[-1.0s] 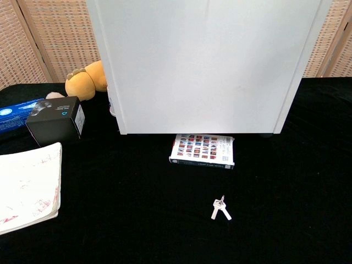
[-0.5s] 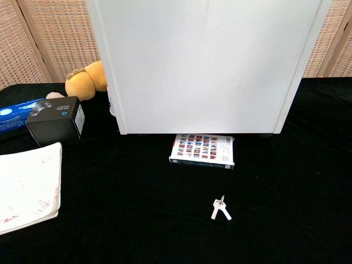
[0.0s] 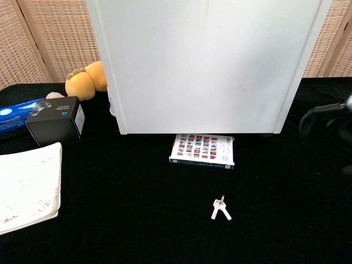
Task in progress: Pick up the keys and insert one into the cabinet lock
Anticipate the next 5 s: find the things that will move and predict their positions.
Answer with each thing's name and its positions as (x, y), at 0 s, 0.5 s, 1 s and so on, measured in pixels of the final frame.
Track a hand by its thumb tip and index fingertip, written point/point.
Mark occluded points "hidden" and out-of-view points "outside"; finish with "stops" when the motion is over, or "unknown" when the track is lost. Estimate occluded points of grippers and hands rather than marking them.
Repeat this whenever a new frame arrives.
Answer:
silver keys on a ring: (221, 208) (221, 208) (221, 208) (221, 208) (220, 208) (220, 207) (221, 206) (218, 205) (217, 185) (223, 128) (225, 54)
five-fingered robot hand: (343, 172)/(303, 135) (255, 179)/(232, 167) (219, 194)/(207, 190) (215, 203)/(207, 199) (217, 204)/(210, 202) (221, 204)/(215, 201) (223, 202)/(217, 200) (222, 199)/(219, 195) (225, 182)/(221, 179) (231, 123)/(229, 119) (234, 49)/(231, 45)

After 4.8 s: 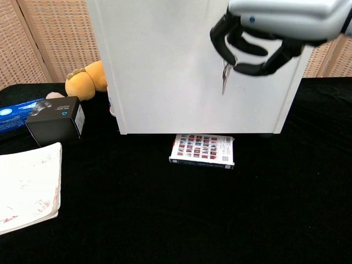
silver keys on a ring: (227, 74) (222, 24) (212, 3) (204, 5) (206, 4) (211, 4) (215, 4) (215, 7) (211, 10) stops
five-fingered robot hand: (235, 68)/(233, 62) (231, 22)/(228, 20) (221, 0)/(218, 0) (214, 0)/(210, 0) (216, 0)/(212, 0) (221, 0)/(217, 0) (224, 0)/(220, 0) (227, 0)/(217, 0) outside outside outside

